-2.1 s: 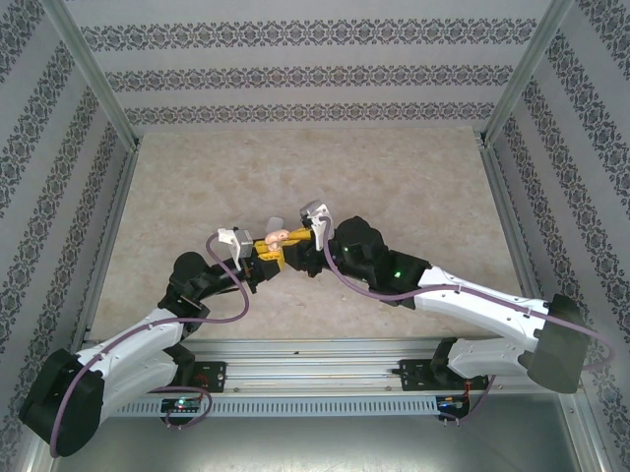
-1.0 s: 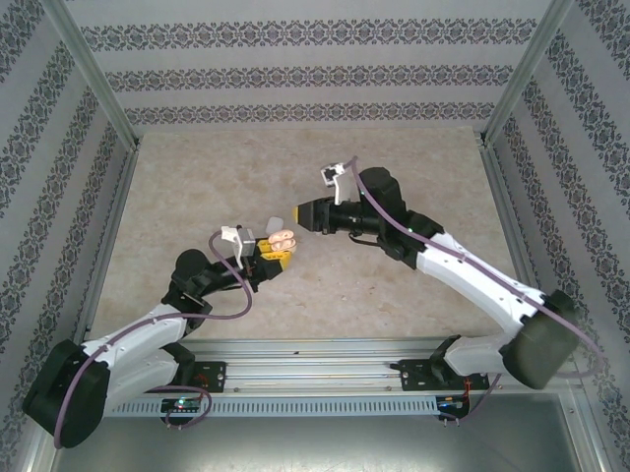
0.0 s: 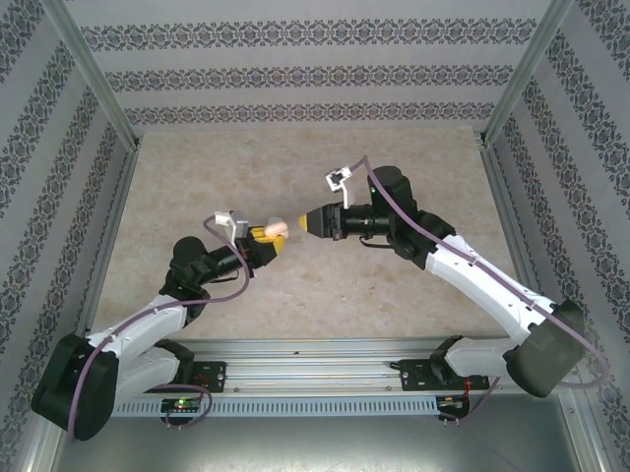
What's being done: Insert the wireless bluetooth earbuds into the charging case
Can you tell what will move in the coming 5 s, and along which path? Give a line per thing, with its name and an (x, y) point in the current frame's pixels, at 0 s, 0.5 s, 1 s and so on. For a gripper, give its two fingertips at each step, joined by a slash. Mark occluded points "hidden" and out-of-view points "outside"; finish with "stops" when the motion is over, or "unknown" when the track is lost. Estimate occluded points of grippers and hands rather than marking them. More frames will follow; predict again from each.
pink round charging case: (277, 230) (240, 230) hidden hidden hidden hidden hidden hidden hidden hidden hidden
white charging case: (275, 226) (275, 226) (275, 226) (275, 226) (277, 228) (281, 230) (285, 233) (292, 239) (298, 246) (299, 247) hidden
robot's left gripper: (279, 233)/(282, 237) (240, 241)/(244, 239) (238, 239)/(248, 232) (228, 217)/(248, 214) (258, 228)/(278, 231) (262, 229)/(277, 232) (273, 236)/(283, 240) (291, 231)/(298, 239) (281, 230)/(296, 237) (282, 237)/(310, 238) (284, 243)/(313, 245)
robot's right gripper: (300, 222)/(306, 220) (301, 228)/(314, 228) (301, 223)/(315, 224) (318, 217)/(332, 219) (331, 220)/(345, 223) (332, 219)/(345, 222) (337, 216)/(349, 222) (320, 221)/(332, 228) (304, 239)/(320, 241) (329, 241)/(345, 246) (342, 238)/(357, 244)

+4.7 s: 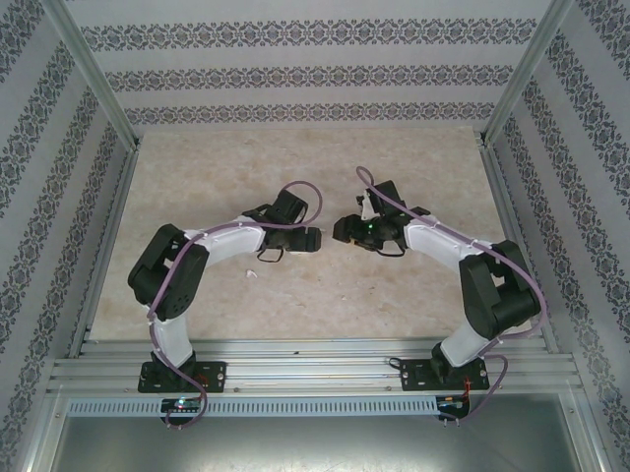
white charging case: (299, 247) hidden hidden hidden (296, 262) (296, 262) hidden hidden hidden hidden hidden
robot's left gripper: (285, 240)/(313, 242) (285, 243)/(309, 245) (288, 246)/(307, 249) (295, 241)/(311, 251) (277, 238)/(306, 240) (274, 264)/(305, 259) (279, 268)/(305, 264) (280, 267)/(303, 266) (280, 267)/(300, 268) (282, 267)/(300, 272) (293, 258)/(309, 265)
robot's right gripper: (335, 235)/(351, 241) (342, 236)/(357, 242) (342, 233)/(357, 240) (334, 229)/(347, 237) (333, 234)/(347, 241) (339, 237)/(353, 244) (340, 236)/(354, 242) (341, 237)/(354, 244) (339, 240)/(352, 247) (312, 251)/(324, 258) (301, 257)/(312, 263)

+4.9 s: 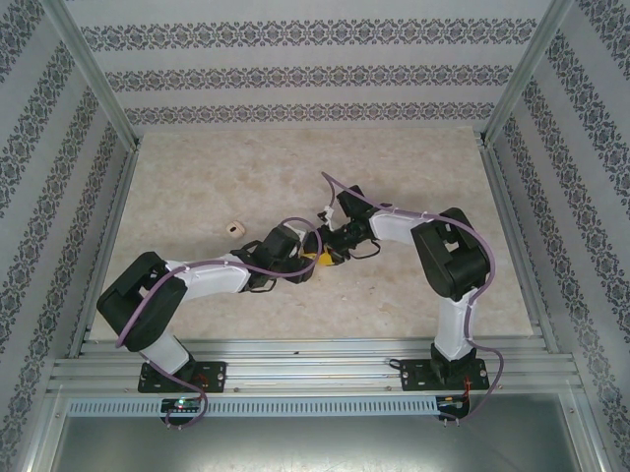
white charging case: hidden hidden (299, 234) (293, 234) (292, 233) (286, 238) (285, 237) (282, 242) (282, 242) (280, 241) (271, 239)
robot's left gripper: (292, 259)/(308, 265) (292, 259)/(310, 266) (280, 234)/(304, 248) (273, 217)/(278, 227) (282, 225)/(282, 235) (285, 233)/(285, 242) (285, 240)/(285, 244) (284, 240)/(284, 244) (283, 241)/(283, 248) (280, 244)/(281, 247) (274, 243)/(276, 246)
robot's right gripper: (301, 255)/(313, 262) (305, 260)/(309, 262) (307, 242)/(310, 242) (301, 239)/(303, 237) (302, 238)/(304, 235) (296, 242)/(298, 240) (295, 242)/(297, 239) (292, 245)/(293, 243) (292, 245)/(293, 243) (290, 245)/(292, 242) (287, 235)/(292, 233)

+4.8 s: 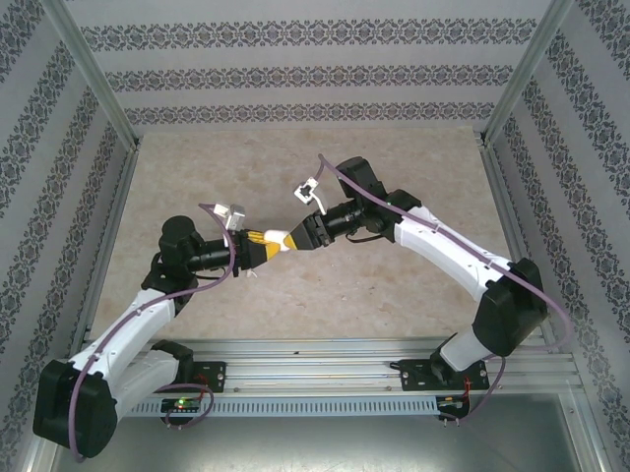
white charging case: (277, 240) (263, 238) (250, 236) (241, 241) (233, 247) (234, 250) (247, 248) (258, 242) (261, 239) stops
white earbud: (251, 273) (251, 273) (251, 273) hidden hidden hidden hidden hidden (297, 227) (283, 233) (270, 238)
robot's left gripper: (277, 242)/(278, 246) (274, 248)/(275, 252) (252, 242)/(255, 246) (230, 252)/(235, 256) (229, 256)/(234, 260) (232, 258)/(237, 262) (247, 255)/(250, 258) (257, 248)/(260, 252) (261, 245)/(263, 249) (264, 248)/(266, 253) (264, 249)/(266, 254)
robot's right gripper: (287, 242)/(291, 238) (290, 226)/(296, 225) (293, 231)/(303, 230) (243, 256)/(253, 249) (241, 273)/(251, 264) (258, 274)/(262, 270) (305, 260)/(310, 258) (306, 243)/(310, 241) (299, 230)/(303, 227) (280, 239)/(283, 234) (273, 242)/(276, 237)

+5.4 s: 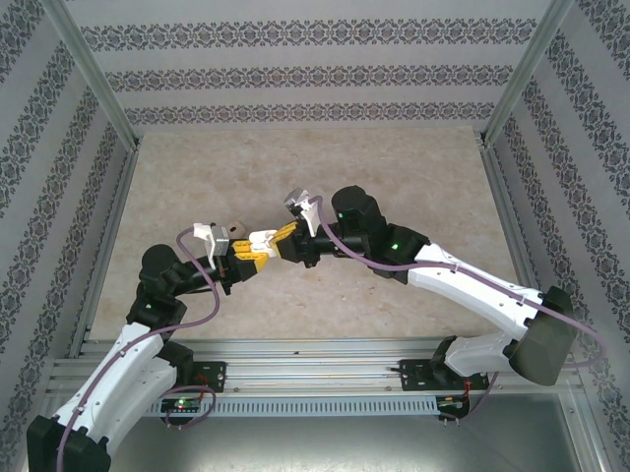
white charging case: (264, 243) (263, 242) (264, 243) (264, 242) (266, 237) (269, 230) (272, 224) (273, 221) (273, 224) (275, 227) (279, 231)
white earbud: (268, 240) (267, 242) (267, 244) (268, 243) (270, 238) (274, 231) (276, 226) (276, 223) hidden hidden hidden
robot's left gripper: (264, 249)/(266, 254) (264, 248)/(266, 253) (264, 248)/(266, 253) (264, 249)/(266, 254) (264, 243)/(266, 249) (270, 233)/(273, 240) (270, 226)/(273, 233) (269, 224)/(272, 231) (269, 226)/(272, 232) (270, 229)/(273, 235) (275, 233)/(278, 239)
robot's right gripper: (271, 244)/(274, 240) (269, 248)/(276, 237) (281, 232)/(287, 225) (275, 241)/(280, 236) (313, 215)/(320, 209) (304, 219)/(311, 214) (294, 220)/(303, 213) (277, 224)/(287, 219) (273, 227)/(285, 221) (277, 227)/(283, 224) (283, 230)/(288, 228)

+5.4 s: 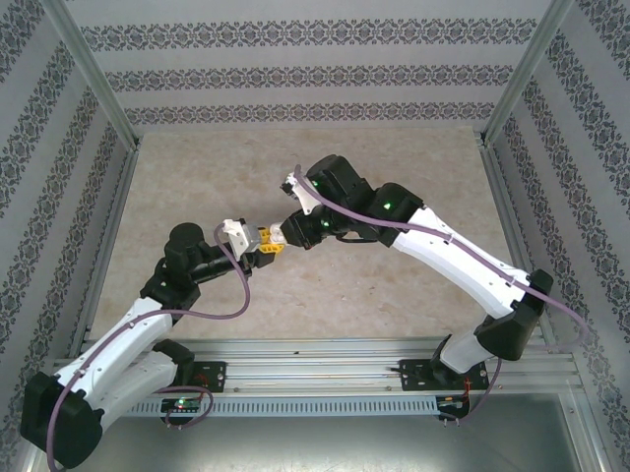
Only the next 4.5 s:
robot's left gripper: (280, 238)/(282, 244) (282, 242)/(284, 248) (283, 242)/(285, 248) (283, 242)/(286, 248) (283, 241)/(285, 247) (279, 235)/(282, 241) (270, 226)/(274, 231) stops
robot's right gripper: (284, 233)/(289, 229) (278, 237)/(283, 233) (274, 241)/(278, 237) (273, 241)/(277, 237) (272, 241)/(281, 233) (278, 226)/(295, 222) (267, 226)/(284, 227) (261, 222)/(279, 225) (262, 226)/(276, 228) (265, 230)/(276, 231)

